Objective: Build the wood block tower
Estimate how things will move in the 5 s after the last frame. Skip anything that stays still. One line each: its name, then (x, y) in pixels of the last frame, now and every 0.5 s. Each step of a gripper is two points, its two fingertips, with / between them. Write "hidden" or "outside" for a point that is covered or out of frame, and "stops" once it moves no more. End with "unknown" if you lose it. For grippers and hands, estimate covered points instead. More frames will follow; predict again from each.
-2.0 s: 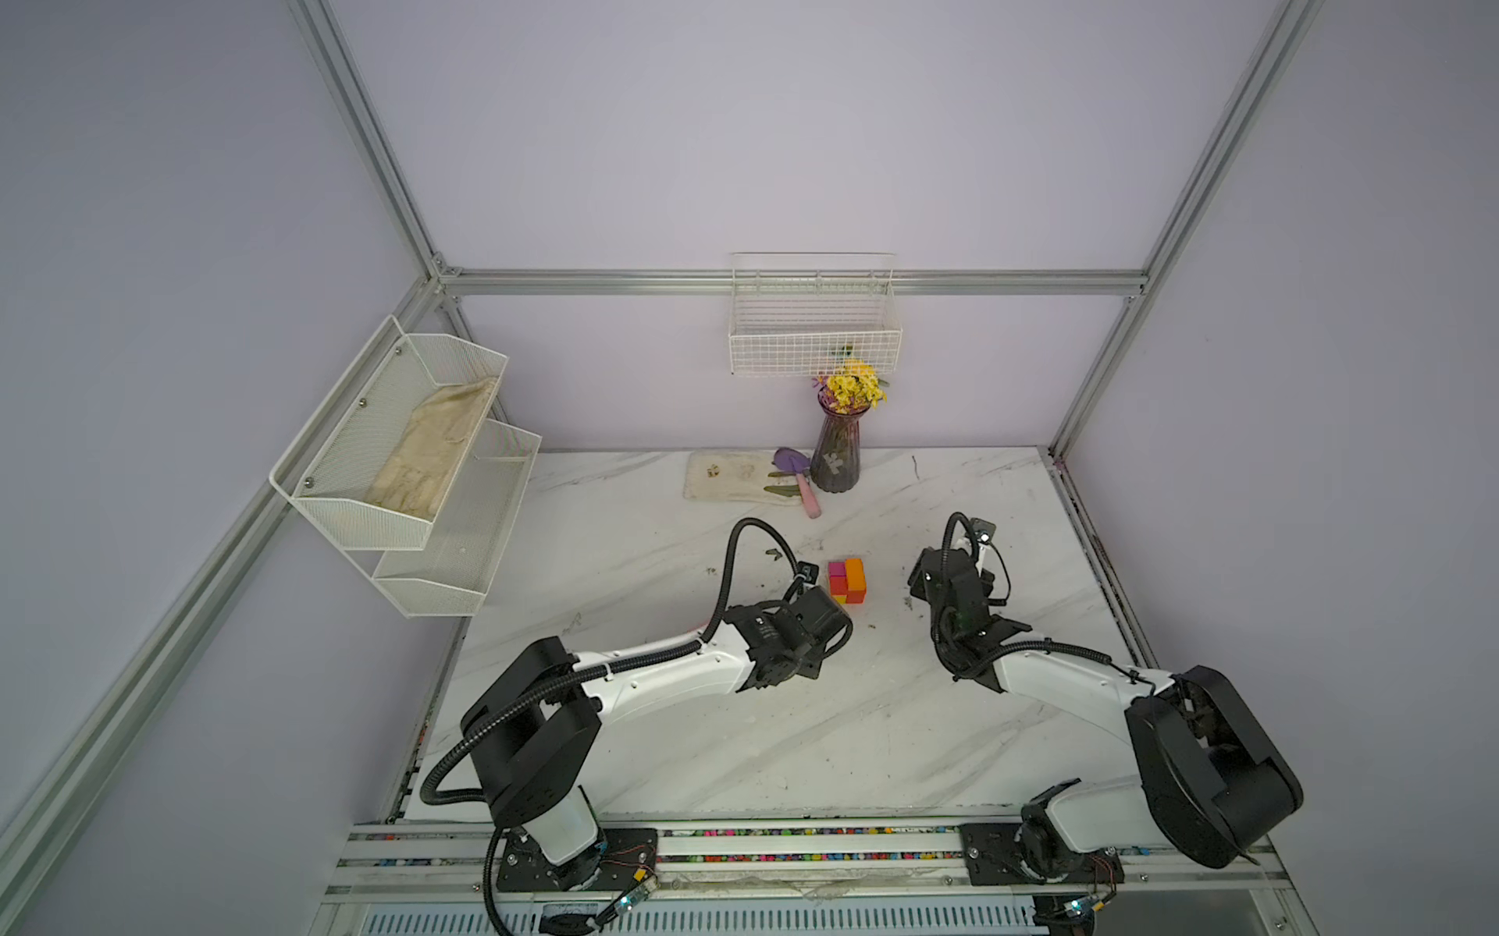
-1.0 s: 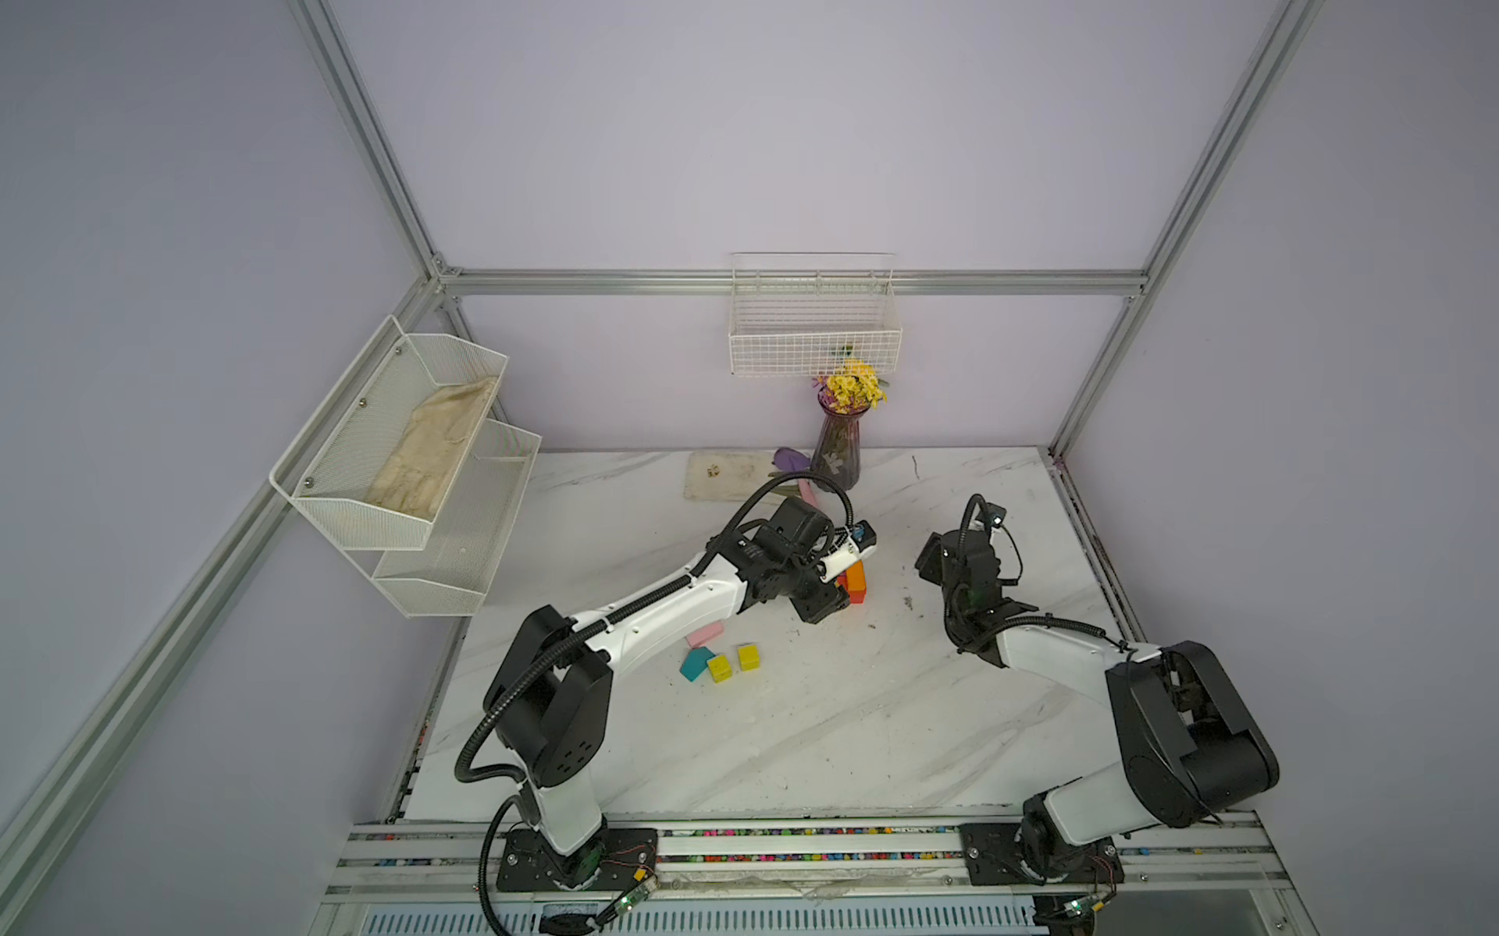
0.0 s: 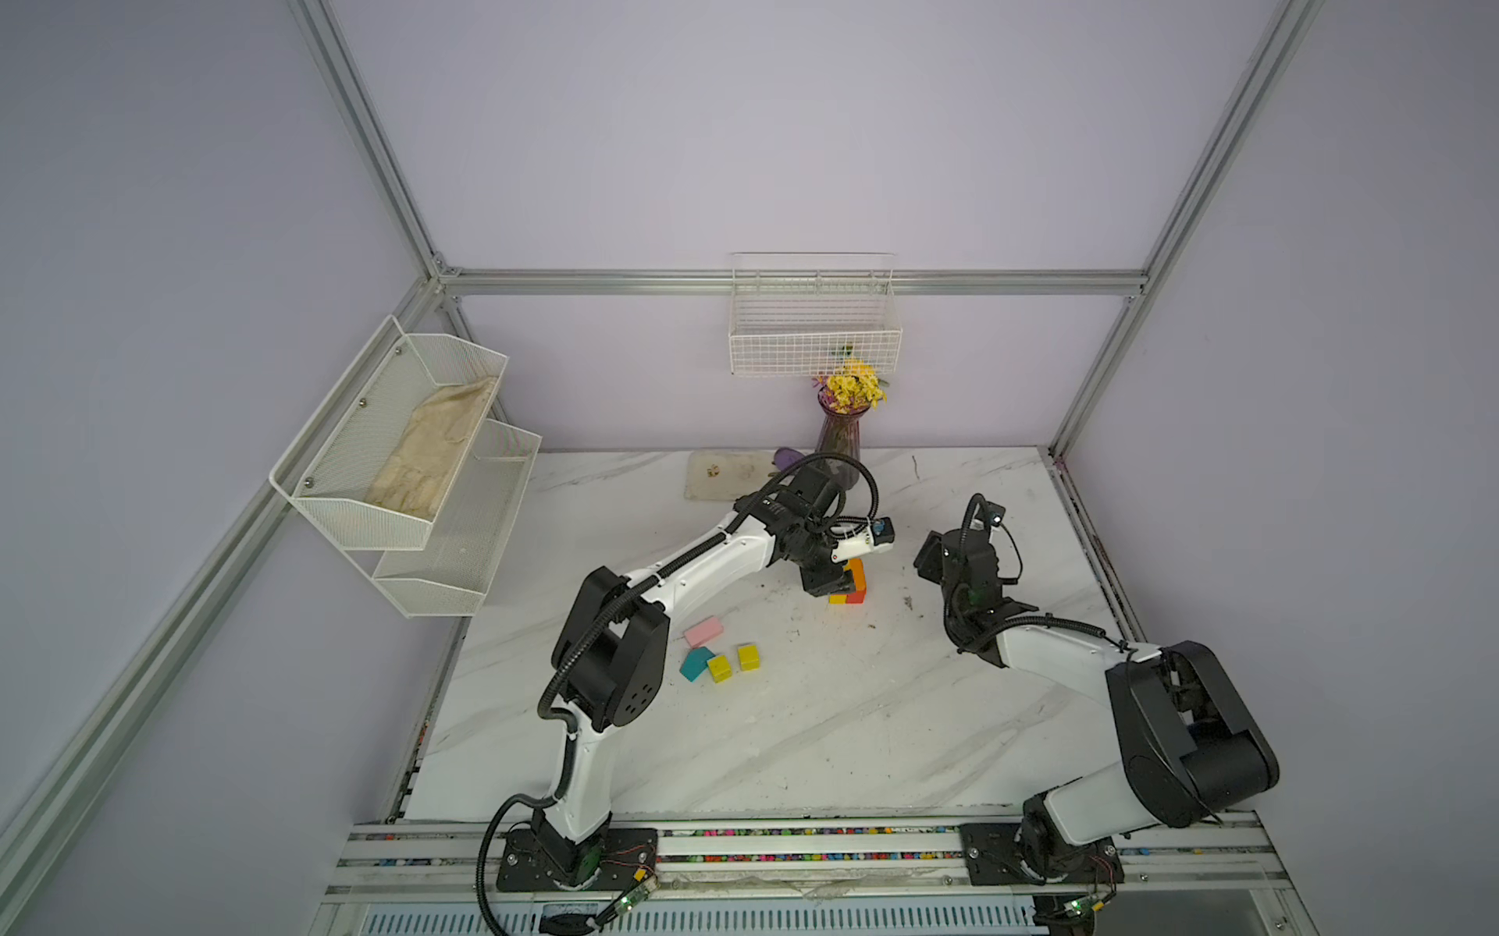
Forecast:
long yellow block: hidden (780, 515) (799, 548) (818, 555) (832, 571) stops
robot's left gripper: (845, 556)/(853, 587) (800, 507)/(800, 541) (810, 541)/(809, 571) (825, 539)/(828, 567) (838, 561)/(841, 587) (840, 557)/(844, 583) (841, 560)/(844, 586) (843, 560)/(847, 586) (844, 561)/(848, 587) (841, 551)/(849, 596) (843, 524)/(858, 572)

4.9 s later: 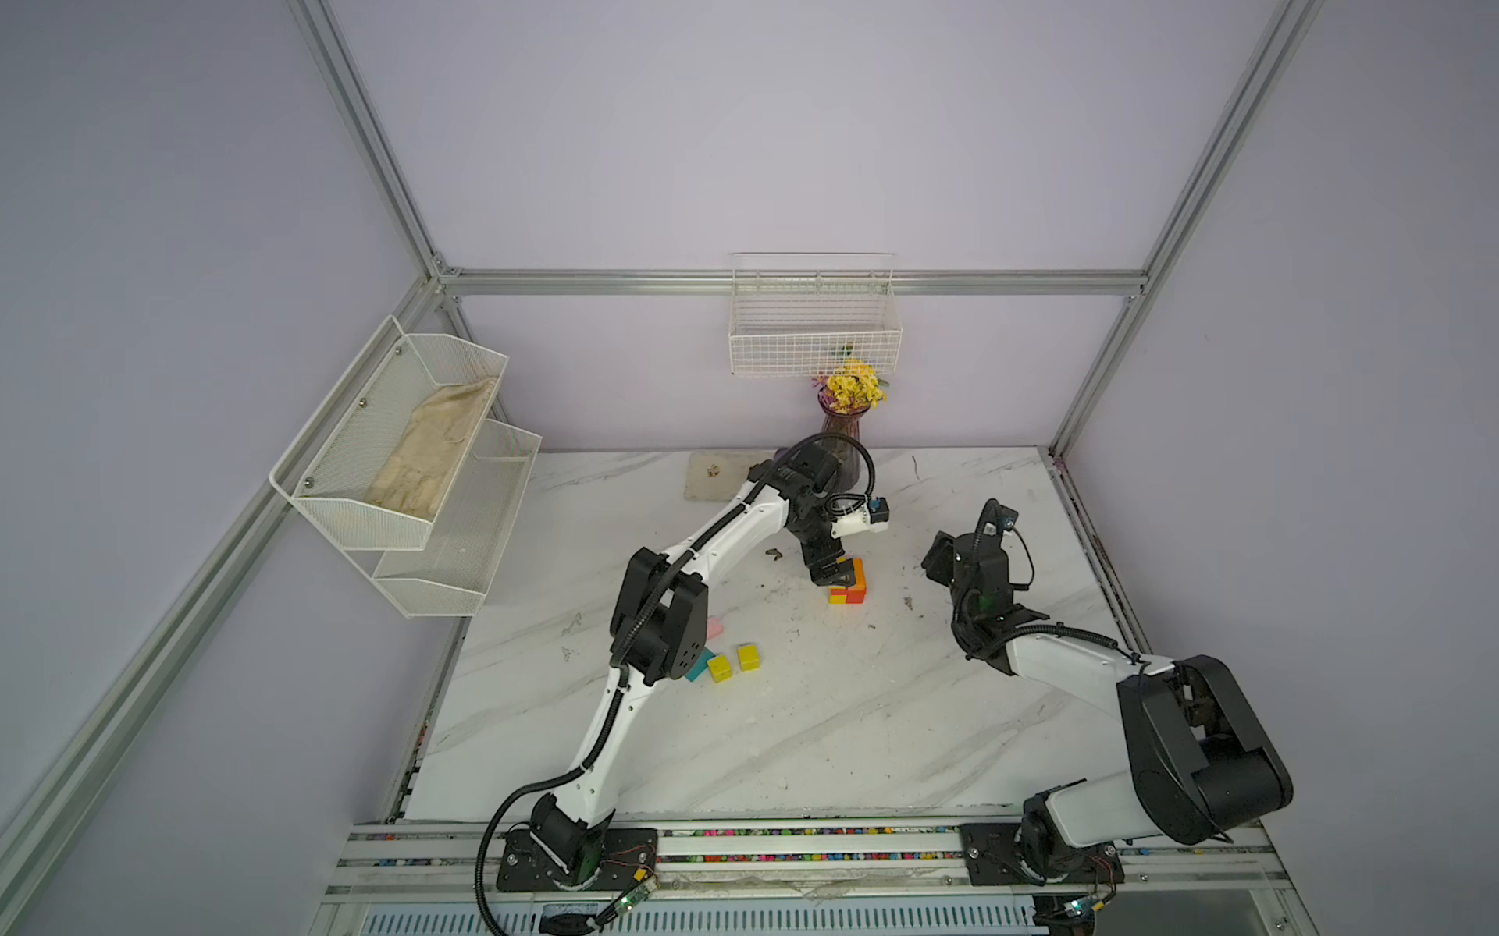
robot's left gripper: (844, 537)/(855, 583) (799, 476)/(841, 532) (688, 480)/(743, 481) (764, 569)/(807, 570) (776, 570)/(816, 571) (790, 571)/(828, 573) (790, 573)/(828, 576) (757, 545)/(803, 549) (561, 634)/(622, 613) stops
robot's right gripper: (939, 534)/(974, 549) (939, 534)/(974, 549) (939, 534)/(974, 549) (930, 537)/(969, 552) (917, 536)/(957, 548) (917, 536)/(957, 548) (917, 536)/(957, 548) (916, 535)/(959, 548) (913, 526)/(949, 538) (754, 583)/(794, 576) (735, 648)/(771, 636)

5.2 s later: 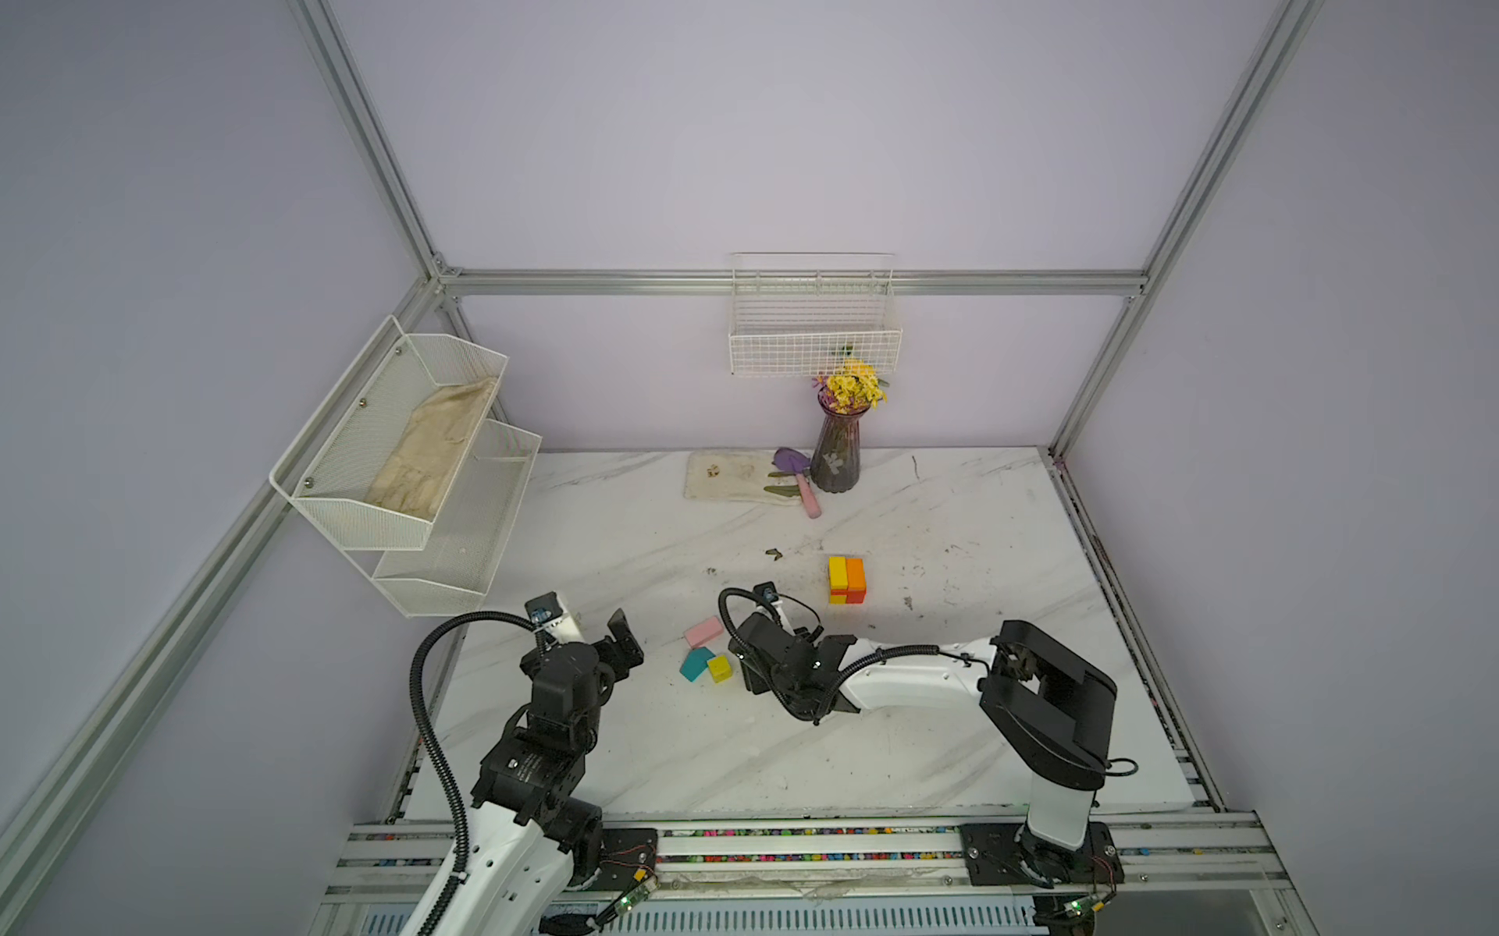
robot's right gripper: (745, 656)/(780, 644) (734, 660)/(769, 648) (740, 665)/(770, 654) (737, 653)/(759, 646) (743, 654)/(759, 649) (767, 595)/(786, 590) (866, 514)/(884, 515) (865, 519)/(883, 520) (861, 531)/(878, 532) (851, 548)/(868, 548) (847, 563)/(863, 563)

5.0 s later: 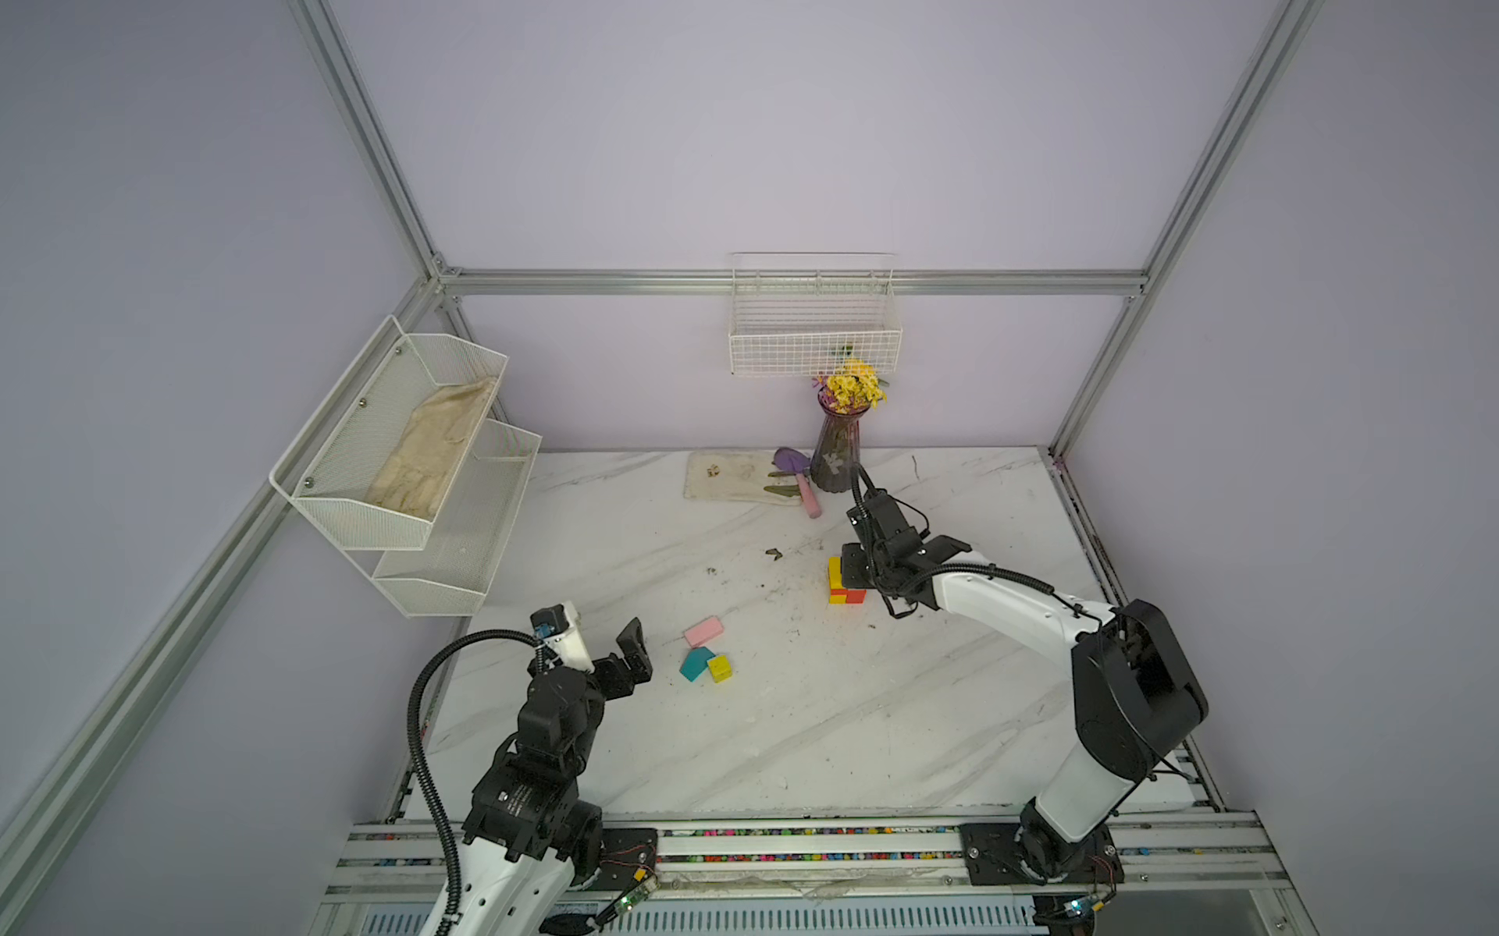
robot's left gripper: (576, 637)/(638, 623) (576, 637)/(638, 623) (576, 637)/(638, 623) (576, 637)/(638, 623) (576, 637)/(638, 623) (576, 637)/(638, 623) (576, 637)/(638, 623) (576, 637)/(638, 623) (576, 637)/(638, 623) (576, 637)/(639, 623) (639, 626)/(686, 629)
robot's right gripper: (847, 563)/(863, 563) (848, 559)/(865, 559) (845, 565)/(862, 565) (846, 562)/(862, 562) (845, 563)/(861, 563) (845, 563)/(861, 563) (845, 563)/(862, 563) (843, 563)/(862, 563) (840, 564)/(866, 563) (854, 485)/(890, 492) (929, 536)/(972, 553)

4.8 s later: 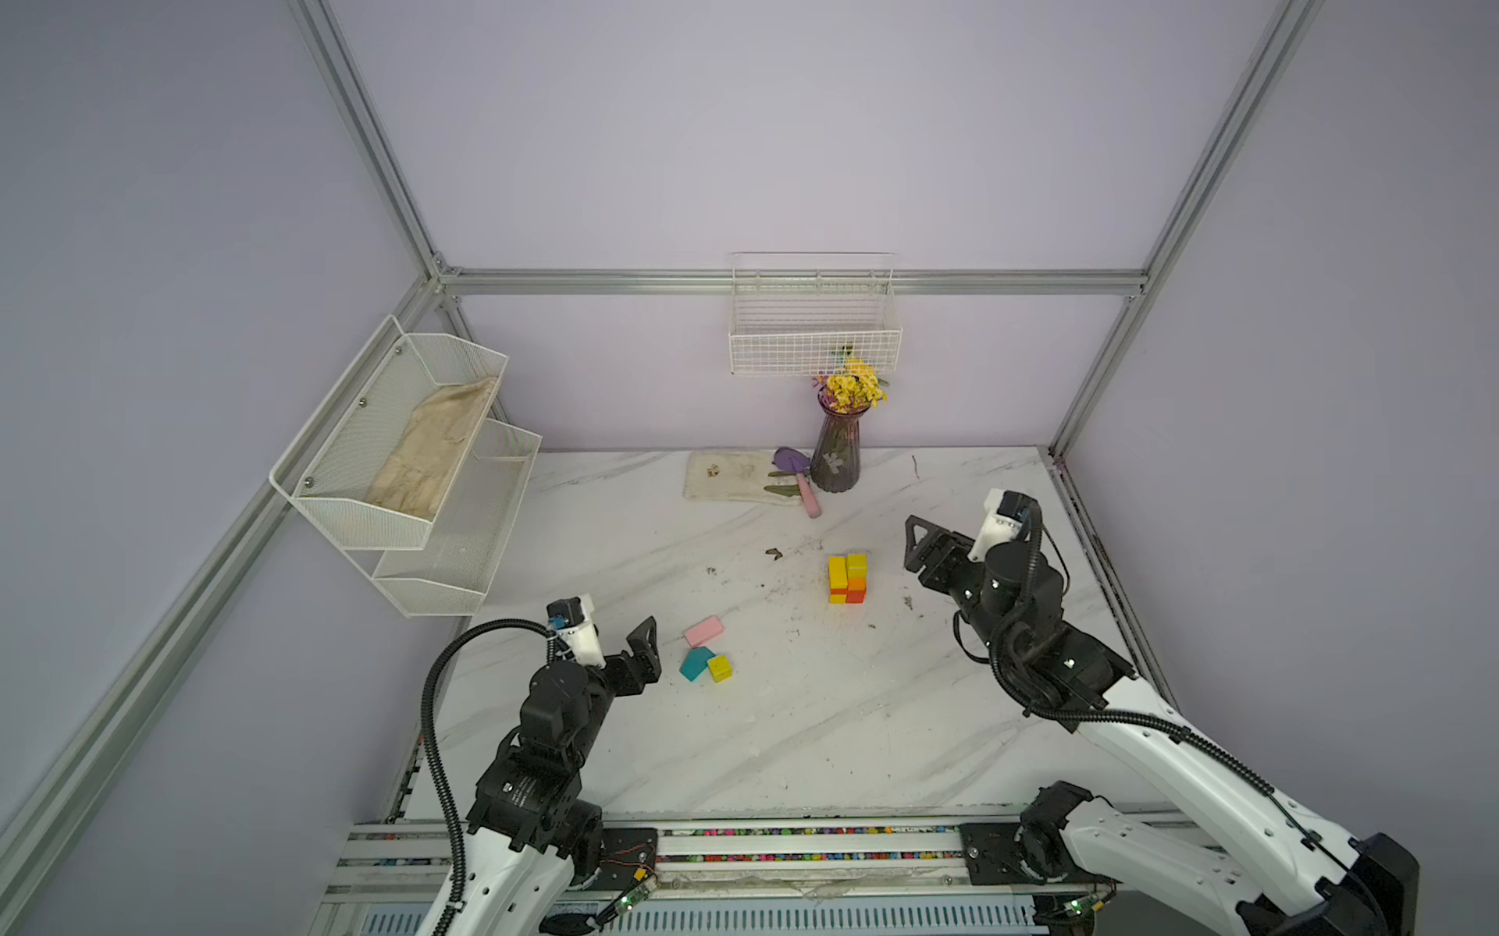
small yellow cube: (719, 669) (719, 669) (719, 669) (719, 669) (719, 669) (726, 669) (736, 674) (744, 675) (747, 674) (754, 666) (789, 624)
robot's left gripper: (600, 629)/(654, 622) (691, 643)/(730, 658) (706, 658)/(745, 678) (699, 675)/(742, 693) (702, 669)/(746, 687) (712, 657)/(755, 677) (732, 661)/(765, 680) (736, 674)/(763, 690) (741, 676)/(758, 686) (745, 670)/(759, 679) (788, 610)/(801, 621)
robot's right gripper: (909, 519)/(948, 534) (949, 547)/(992, 567) (971, 547)/(1008, 569) (968, 544)/(1005, 565) (968, 544)/(1005, 565) (967, 544)/(1004, 565) (966, 545)/(1003, 566) (966, 545)/(1003, 566) (966, 545)/(1003, 566) (963, 541)/(1000, 562) (956, 530)/(991, 549)

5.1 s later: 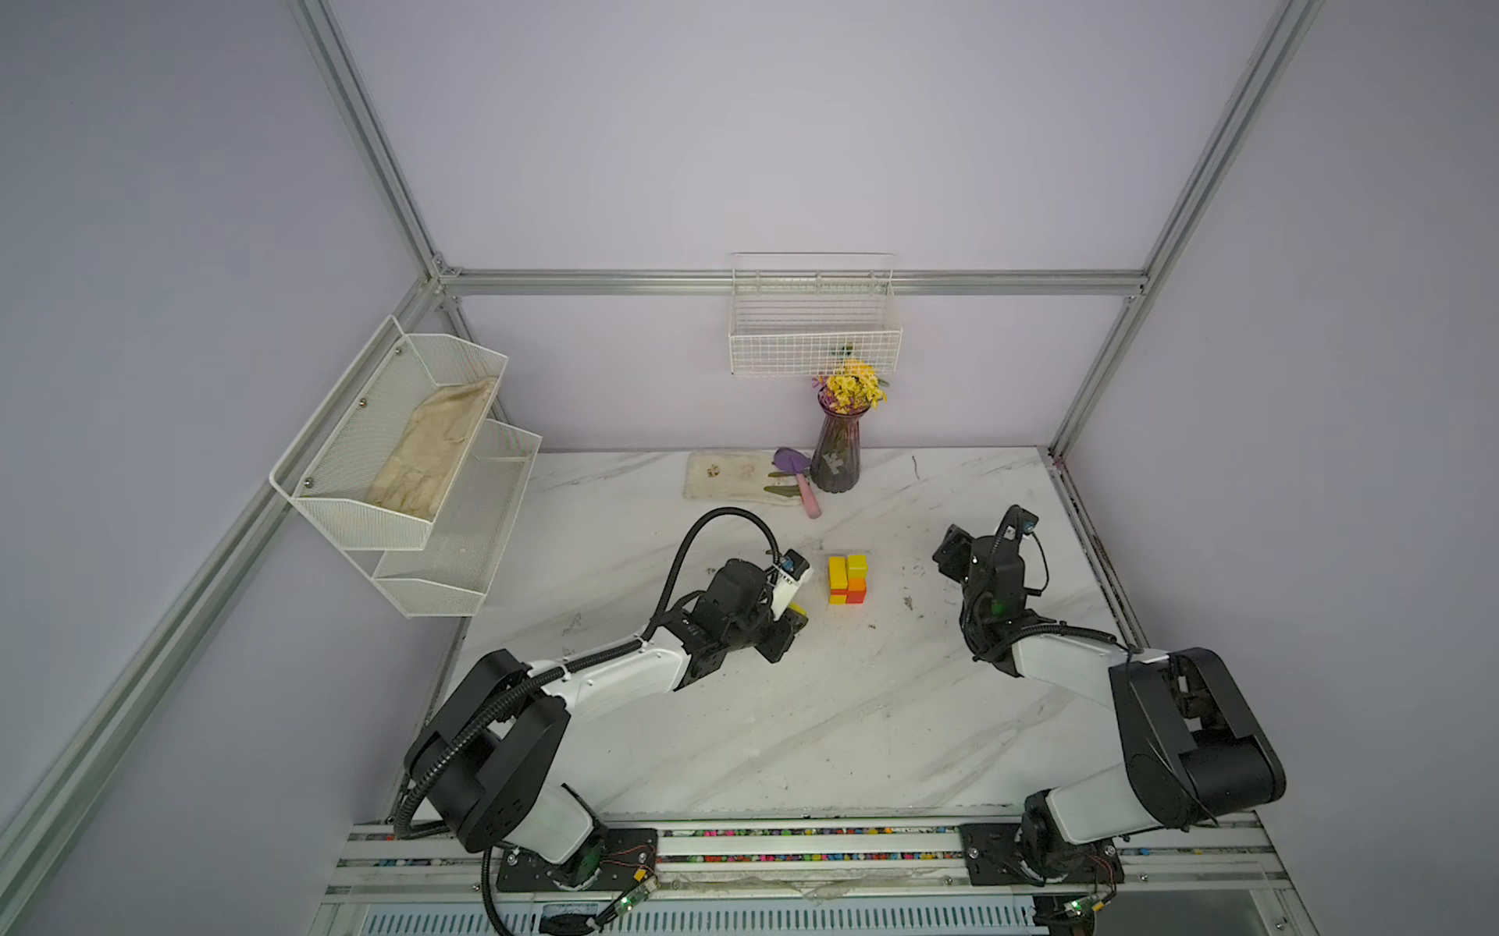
small yellow cube: (796, 615) (806, 571) (831, 562) stops
robot's left gripper: (791, 609)/(804, 621) (807, 567)/(814, 582) (833, 556)/(835, 571) (839, 565)/(840, 580) (842, 560)/(843, 574) (843, 555)/(845, 569) (843, 557)/(844, 571) (845, 561)/(846, 575) (846, 560)/(847, 574) (843, 545)/(848, 591) (840, 517)/(850, 573)

